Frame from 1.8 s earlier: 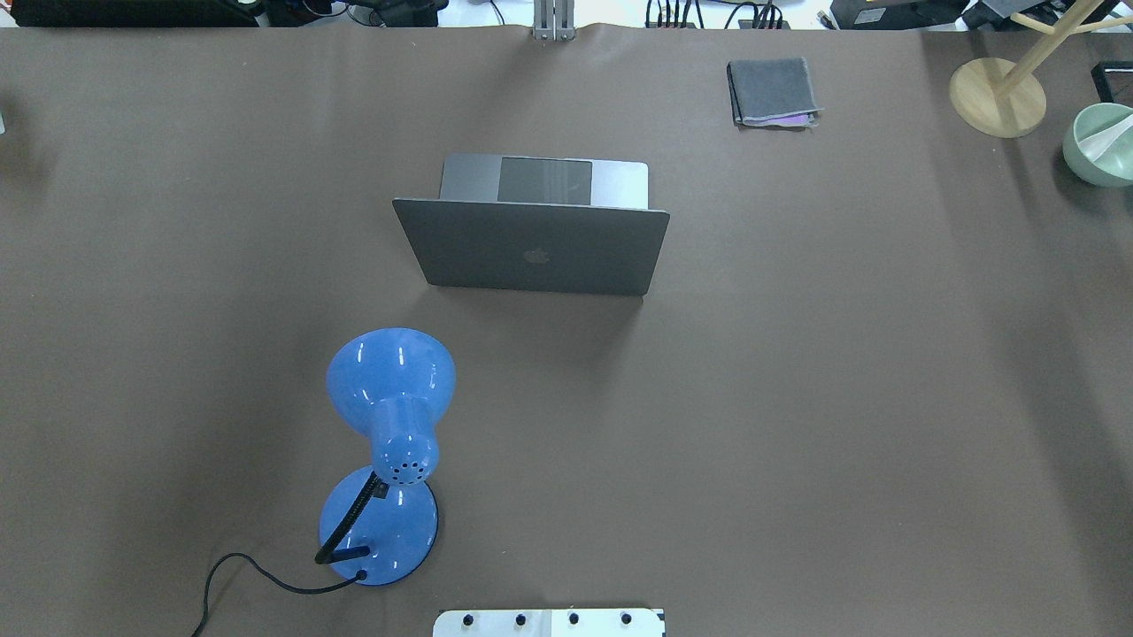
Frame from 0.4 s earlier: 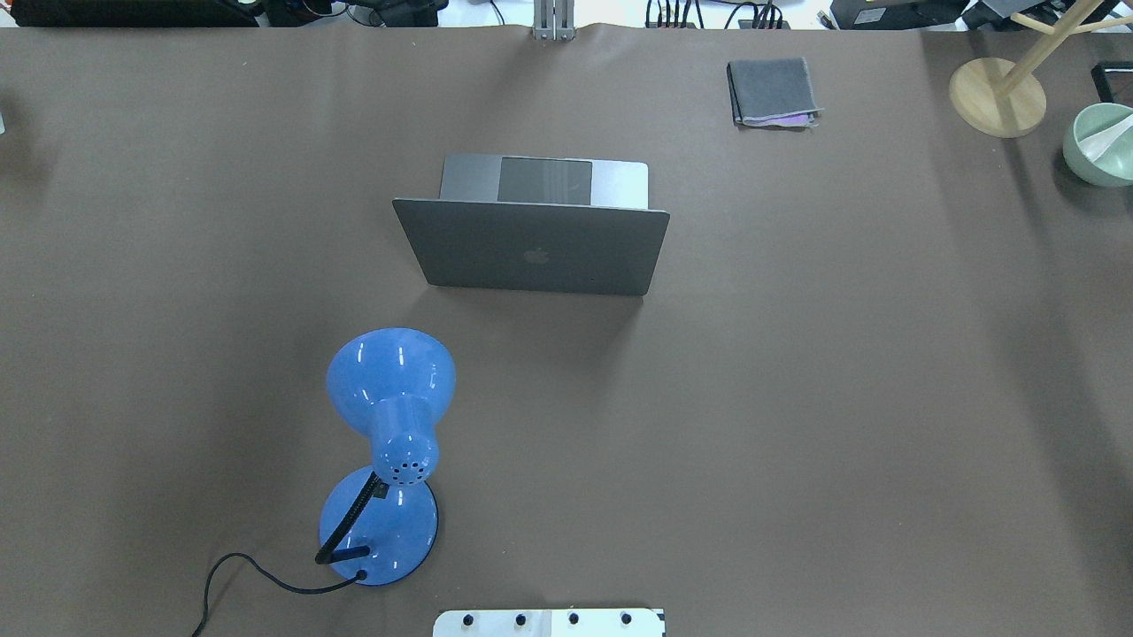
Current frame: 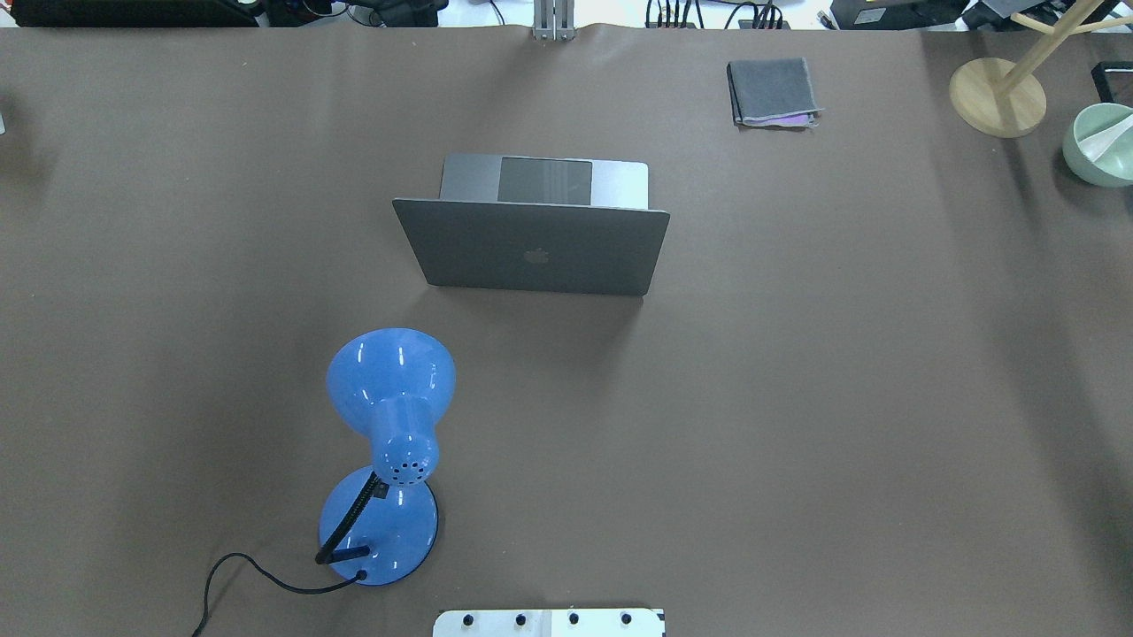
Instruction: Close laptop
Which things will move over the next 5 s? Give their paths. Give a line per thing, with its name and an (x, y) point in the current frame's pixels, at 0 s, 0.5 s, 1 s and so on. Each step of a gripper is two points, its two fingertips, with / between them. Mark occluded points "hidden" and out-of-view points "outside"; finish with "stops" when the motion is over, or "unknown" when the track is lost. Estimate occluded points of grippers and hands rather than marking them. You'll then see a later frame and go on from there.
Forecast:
robot's left gripper: outside outside outside (91, 148)/(143, 158) (224, 179)/(281, 178) (311, 207)/(372, 207) (375, 240)/(421, 243) (410, 254)/(417, 255) (425, 258)/(425, 258) (436, 254)/(436, 254) (439, 248)/(439, 248)
robot's right gripper: outside outside outside (1002, 236)/(1070, 236) (867, 256)/(944, 266) (764, 285)/(848, 298) (718, 316)/(793, 326) (703, 321)/(725, 324) (689, 315)/(689, 315) (660, 287)/(660, 287) (647, 246)/(647, 246)

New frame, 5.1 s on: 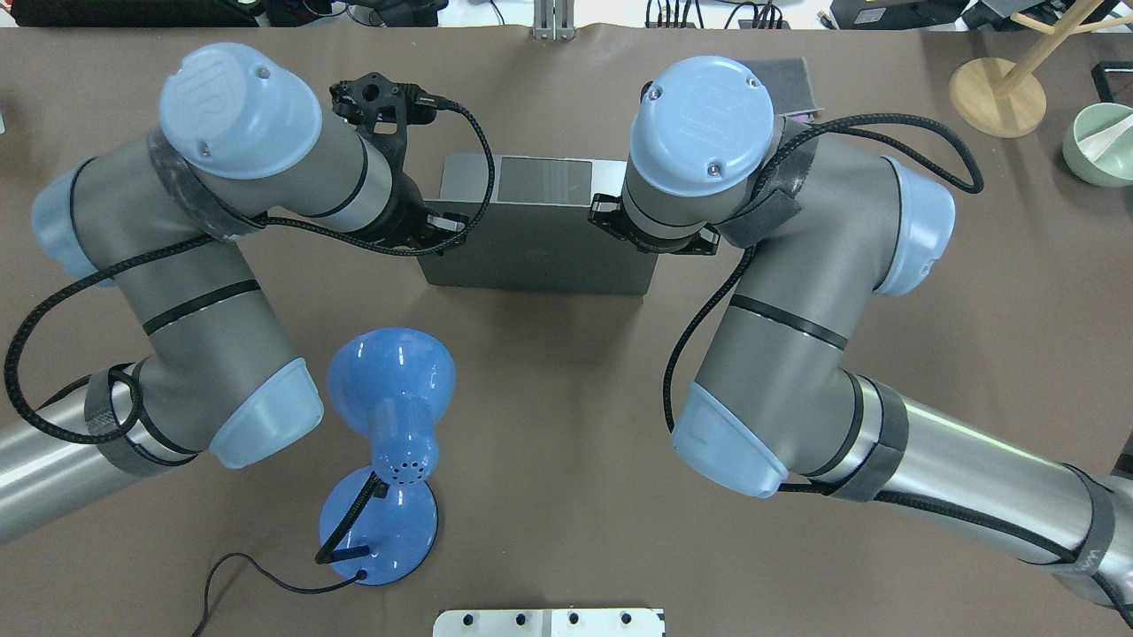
robot's left gripper: (440, 246)/(440, 246) (444, 231)/(444, 231) (445, 193)/(445, 193) (446, 168)/(446, 168) (451, 157)/(451, 157) (454, 147)/(454, 147) (450, 136)/(450, 136) (449, 136)/(449, 136) (444, 147)/(444, 147) (451, 158)/(451, 158) (464, 142)/(464, 142)
robot's right gripper: (643, 242)/(643, 242) (635, 234)/(635, 234) (635, 213)/(635, 213) (632, 195)/(632, 195) (628, 168)/(628, 168) (620, 144)/(620, 144) (615, 142)/(615, 142) (618, 146)/(618, 146) (614, 154)/(614, 154) (611, 164)/(611, 164) (602, 146)/(602, 146)

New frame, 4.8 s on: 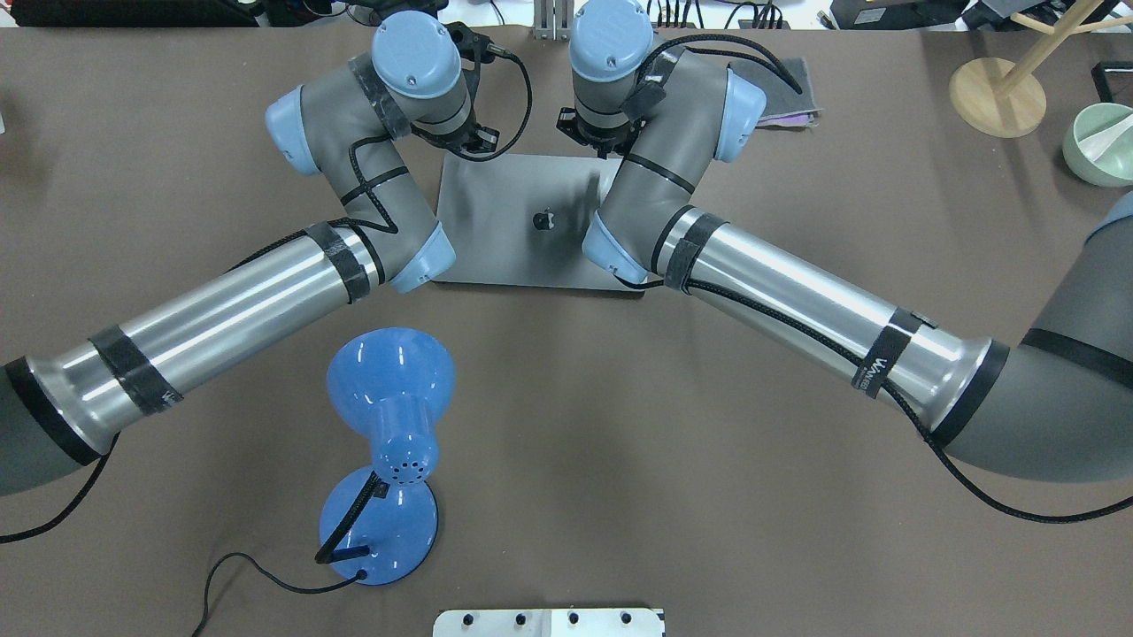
robot's left gripper: (459, 149)/(459, 149) (457, 139)/(457, 139) (367, 136)/(399, 142) (119, 94)/(193, 121) outside outside outside stops
robot's right gripper: (605, 153)/(605, 153) (622, 143)/(622, 143) (715, 156)/(744, 160) (915, 203)/(990, 195) outside outside outside outside outside stops

